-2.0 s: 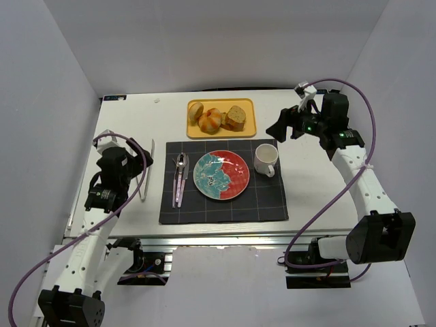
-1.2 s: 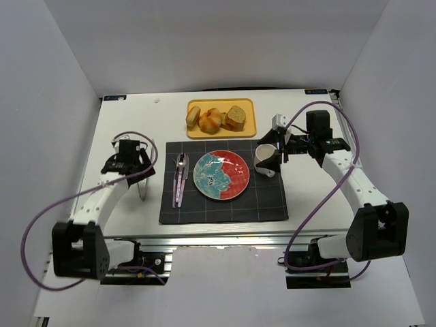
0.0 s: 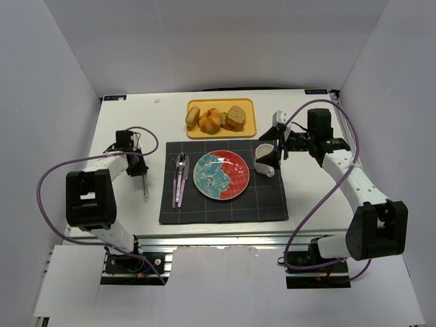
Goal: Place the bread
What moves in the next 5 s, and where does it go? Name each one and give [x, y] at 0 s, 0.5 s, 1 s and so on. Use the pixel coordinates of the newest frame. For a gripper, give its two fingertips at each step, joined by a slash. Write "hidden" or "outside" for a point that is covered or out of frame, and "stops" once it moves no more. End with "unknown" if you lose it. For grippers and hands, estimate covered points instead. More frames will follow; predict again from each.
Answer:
metal tongs: [142, 169] [174, 124] [186, 119] [185, 123] [185, 123] [184, 127] [184, 127] [182, 122] [198, 148] [201, 167] [200, 162]
golden bagel: [193, 117] [193, 117] [193, 117] [192, 116] [192, 116] [192, 115] [192, 115] [190, 110] [219, 137] [225, 158] [223, 164]
robot's left gripper: [143, 173]/[146, 172] [174, 124]/[182, 122] [182, 122]/[192, 121] [179, 127]/[190, 128] [180, 127]/[190, 129] [180, 130]/[186, 132] [181, 131]/[184, 131] [180, 124]/[184, 125] [196, 156]/[199, 156] [202, 178]/[207, 178] [196, 169]/[204, 169]

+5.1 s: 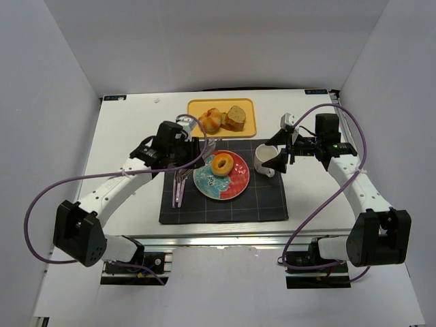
metal tongs: [200, 159] [214, 128] [217, 114] [219, 117] [217, 120] [217, 121] [217, 121] [211, 128] [201, 142] [195, 155] [177, 165]
thick seeded bread slice: [235, 119] [235, 119] [235, 119] [235, 119] [235, 119] [235, 119] [237, 118] [235, 120] [230, 132] [225, 152] [223, 163]
robot's left gripper: [196, 162]/[205, 163] [210, 130]/[218, 130] [212, 119]/[220, 117] [216, 121]/[224, 119] [214, 126]/[222, 124] [215, 127]/[222, 125] [218, 127]/[221, 126] [217, 121]/[220, 120] [197, 165]/[200, 165] [192, 175]/[200, 173] [167, 158]/[168, 158]

